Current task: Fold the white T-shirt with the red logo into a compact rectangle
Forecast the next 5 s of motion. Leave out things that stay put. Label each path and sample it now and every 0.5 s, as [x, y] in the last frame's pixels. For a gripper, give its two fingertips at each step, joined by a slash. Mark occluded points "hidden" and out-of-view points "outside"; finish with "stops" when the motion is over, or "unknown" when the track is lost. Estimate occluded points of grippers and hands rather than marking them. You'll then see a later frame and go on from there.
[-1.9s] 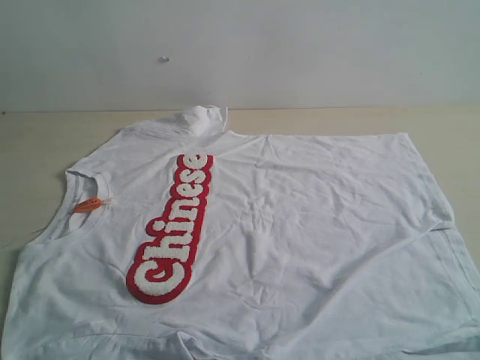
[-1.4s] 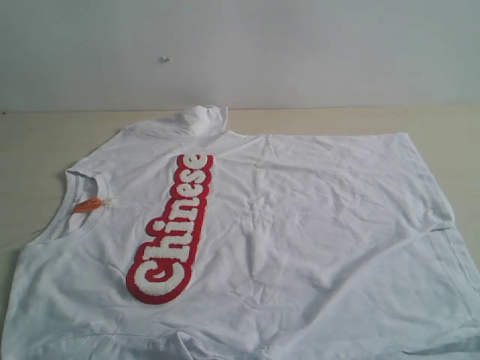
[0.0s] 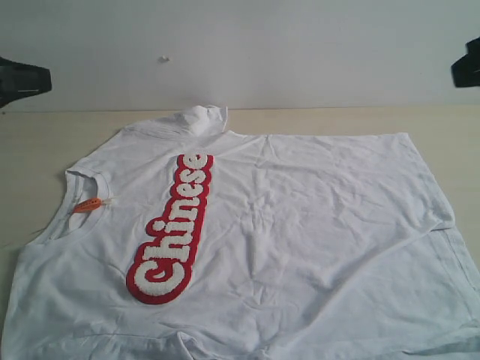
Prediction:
robot's left gripper: [50, 84]/[50, 84] [64, 80]/[95, 82] [134, 47]/[156, 60] [69, 134]/[82, 167] [80, 181]/[66, 235] [68, 165]/[61, 221] [65, 178]/[54, 233] [63, 158]/[53, 214] [82, 182]/[61, 238] [71, 202]/[49, 256] [71, 202]/[49, 255]
robot's right gripper: [447, 84]/[472, 79] [398, 117]/[439, 111] [361, 93]/[390, 82] [395, 107]/[422, 85] [404, 181]/[420, 145] [395, 192]/[408, 155] [392, 204]/[400, 166] [394, 205]/[396, 166] [389, 197]/[393, 158] [419, 222]/[417, 185] [445, 228]/[443, 191]

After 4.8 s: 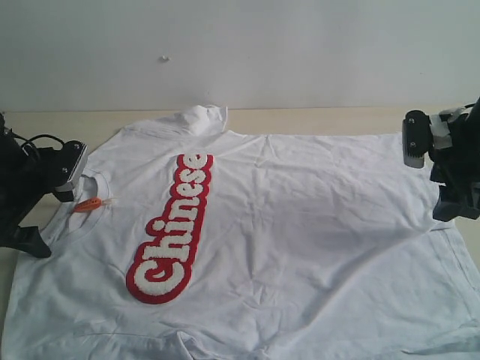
white T-shirt with red logo: [245, 250] [245, 250] [245, 250] [245, 250] [244, 250] [242, 250] [239, 247] [231, 240] [216, 217] [207, 171] [201, 136]
robot's left gripper: [71, 202]/[49, 255] [71, 202]/[49, 255] [72, 202]/[49, 255] [85, 195]/[70, 248] [68, 208]/[47, 260] [64, 211]/[45, 262] [54, 231]/[48, 245] [49, 222]/[48, 225] [37, 163]/[36, 166] outside outside
robot's right gripper: [439, 220]/[438, 183] [442, 237]/[438, 201] [439, 231]/[435, 186] [437, 230]/[433, 185] [433, 229]/[431, 184] [430, 228]/[429, 183] [428, 220]/[428, 202] [434, 215]/[434, 212] [433, 154]/[433, 151] [465, 71]/[466, 67] outside

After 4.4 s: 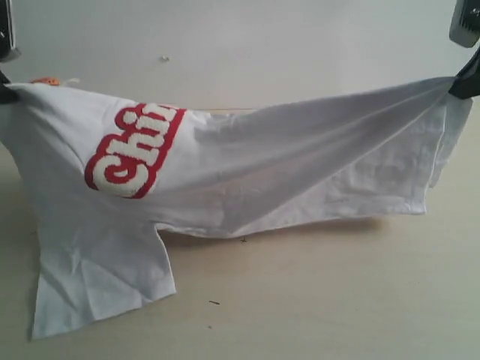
white T-shirt with red logo: [209, 178] [203, 143] [197, 108] [193, 82] [196, 94] [201, 106] [195, 122] [187, 139] [178, 156] [177, 162] [176, 165]
robot's left gripper: [10, 92]/[11, 96] outside outside outside outside outside outside outside [23, 88]/[25, 92] [59, 92]/[66, 103] [39, 85]/[65, 118]
robot's right gripper: [457, 90]/[458, 86] outside outside outside outside outside outside [443, 18]/[447, 15] [383, 81]/[386, 79] [361, 88]/[363, 85] [354, 85]/[392, 52]

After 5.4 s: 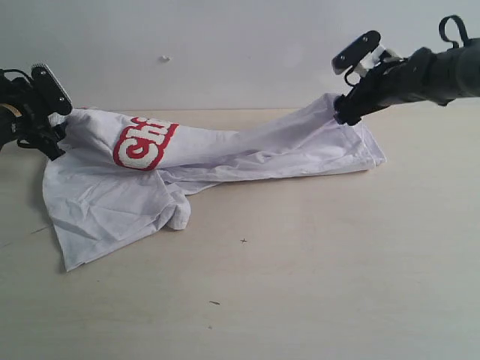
white T-shirt with red logo: [178, 166] [181, 165] [179, 165] [152, 154] [154, 157] [161, 155] [169, 152] [182, 153] [191, 154] [187, 156] [179, 160]
robot's left gripper: [41, 95]/[65, 127] [36, 92]/[69, 137] [15, 84]/[52, 113] [15, 89]/[28, 95] outside/[46, 103] [17, 71]/[59, 68] [14, 83]/[46, 87] [22, 85]/[53, 90] [24, 86]/[53, 90] [25, 90]/[54, 94] [25, 90]/[54, 94]
robot's right gripper: [338, 106]/[374, 79] [331, 97]/[376, 71] [330, 105]/[374, 78] [330, 106]/[373, 80] [329, 109]/[372, 83] [328, 116]/[370, 90] [327, 89]/[374, 66] [330, 87]/[370, 90] [339, 81]/[375, 87] [327, 73]/[361, 90] [347, 58]/[380, 78]

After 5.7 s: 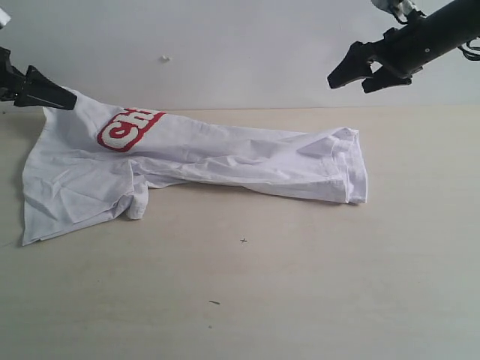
white T-shirt with red logo: [168, 165] [168, 165] [168, 165] [168, 165] [141, 187] [137, 211] [135, 214] [135, 214] [135, 214] [129, 208] [130, 208]
robot's left gripper: [56, 98]/[76, 104] [76, 112]/[80, 114] [77, 173]/[77, 173] [76, 222]/[76, 222] [48, 269]/[48, 270] [46, 308]/[46, 309] [38, 297]/[38, 297] [127, 193]/[128, 194] [211, 171]/[212, 171] [194, 150]/[195, 150] [199, 132]/[199, 132]
robot's right gripper: [330, 84]/[364, 89] [339, 100]/[340, 100] [339, 130]/[339, 130] [367, 197]/[367, 197] [361, 177]/[361, 177] [315, 125]/[316, 124] [309, 156]/[310, 156] [313, 178]/[313, 178] [323, 192]/[323, 192] [333, 198]/[333, 198] [365, 210]/[365, 210]

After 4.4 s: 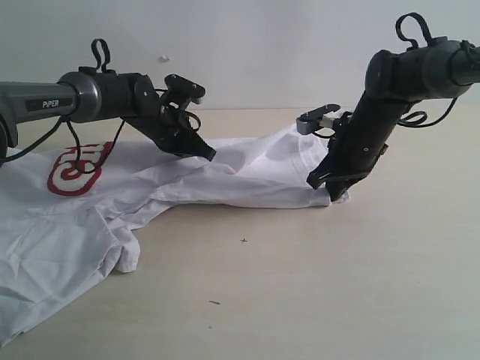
white T-shirt with red logo: [129, 208] [130, 208] [130, 208] [132, 208] [137, 210] [143, 210] [149, 209] stops
robot's left gripper: [194, 150]/[195, 150] [209, 128]/[209, 128] [123, 151]/[123, 151] [73, 188]/[73, 188] [45, 183]/[45, 183] [23, 160]/[24, 160] [43, 127]/[44, 127] [137, 165]/[137, 165] [115, 184]/[115, 184] [63, 180]/[64, 180] [63, 132]/[64, 132]
robot's right gripper: [331, 199]/[331, 199] [355, 205]/[355, 205] [327, 167]/[327, 167] [332, 194]/[333, 194] [350, 197]/[350, 197] [372, 206]/[373, 206] [358, 164]/[359, 164] [324, 189]/[324, 189] [352, 208]/[352, 208] [369, 206]/[369, 205] [307, 163]/[307, 163]

